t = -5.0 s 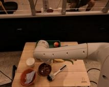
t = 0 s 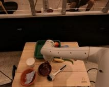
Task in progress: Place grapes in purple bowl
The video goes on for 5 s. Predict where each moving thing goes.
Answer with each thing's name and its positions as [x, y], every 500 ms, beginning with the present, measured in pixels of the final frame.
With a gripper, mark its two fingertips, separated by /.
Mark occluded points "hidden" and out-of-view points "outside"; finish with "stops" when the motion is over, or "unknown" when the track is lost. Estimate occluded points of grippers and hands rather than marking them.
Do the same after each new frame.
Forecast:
robot's right gripper: [48, 63]/[48, 62] [48, 62]/[48, 62] [48, 62]/[48, 62] [49, 62]/[48, 61] [49, 62]/[48, 61] [49, 61]/[48, 61] [48, 63]/[47, 63] [48, 65]/[45, 64] [51, 68]/[42, 62] [52, 68]/[41, 62] [52, 68]/[41, 62]

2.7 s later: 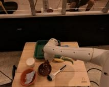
bunch of dark red grapes: [46, 65] [45, 66] [45, 67] stops
robot's right gripper: [48, 62]/[48, 62] [47, 64]/[47, 64] [49, 66]/[44, 63] [52, 68]/[42, 62] stops

